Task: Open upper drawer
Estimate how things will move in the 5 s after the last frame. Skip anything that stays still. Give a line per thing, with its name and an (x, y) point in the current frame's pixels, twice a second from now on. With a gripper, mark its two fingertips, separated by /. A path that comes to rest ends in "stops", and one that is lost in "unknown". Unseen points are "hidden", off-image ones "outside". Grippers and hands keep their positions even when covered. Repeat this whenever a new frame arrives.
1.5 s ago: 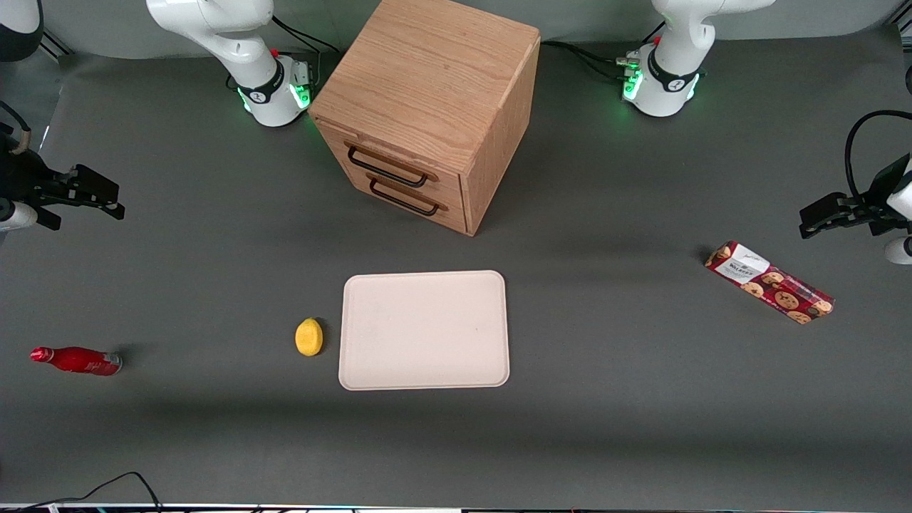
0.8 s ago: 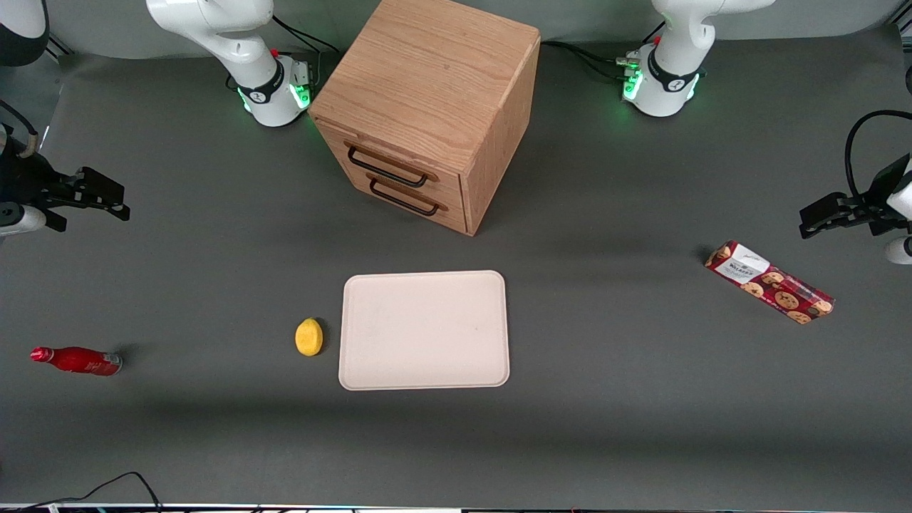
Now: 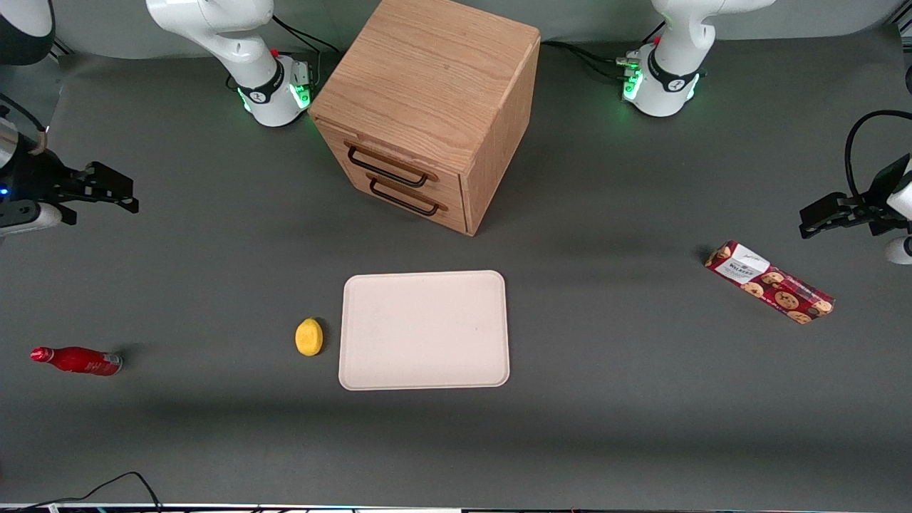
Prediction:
gripper: (79, 219)/(136, 209) (187, 204)/(240, 180) (254, 192)/(300, 161) (313, 181)/(351, 145) (338, 206)/(368, 167) (353, 211)/(381, 174) (360, 207)/(387, 171) stops

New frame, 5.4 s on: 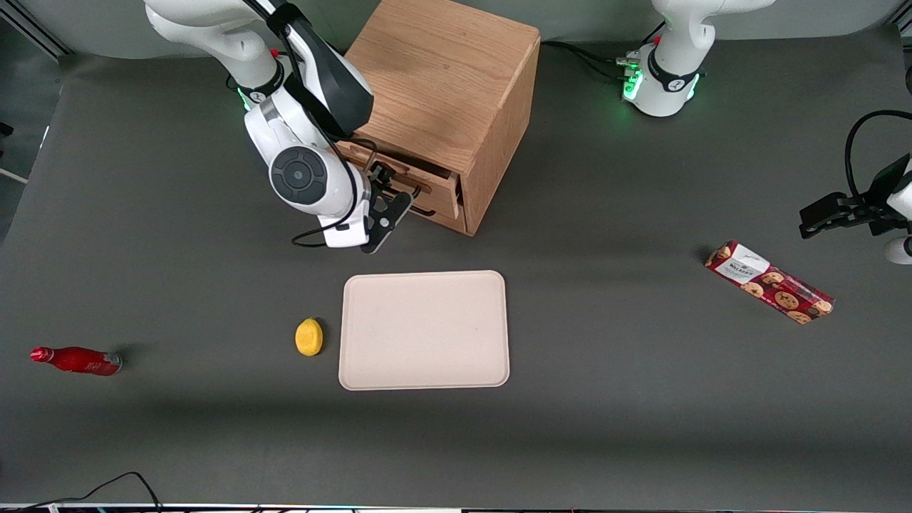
wooden upper drawer with black handle: (410, 127) (407, 133) (401, 142) (396, 152) (389, 166) (384, 174) (377, 186) (373, 193) (370, 199) stops
gripper: (360, 219)/(386, 184) (358, 226)/(385, 192) (346, 235)/(374, 202) (340, 244)/(370, 211) (333, 261)/(362, 229) (327, 268)/(356, 236) (313, 280)/(344, 249) (307, 288)/(337, 257) (301, 295)/(331, 263) stops

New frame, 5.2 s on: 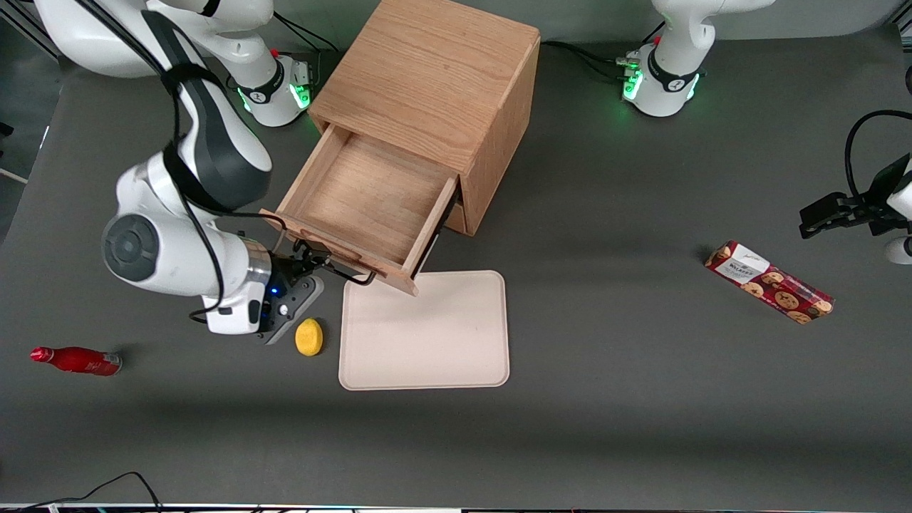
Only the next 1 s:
gripper: (297, 303)/(329, 268) (260, 267)/(299, 227) (168, 239)/(220, 217)

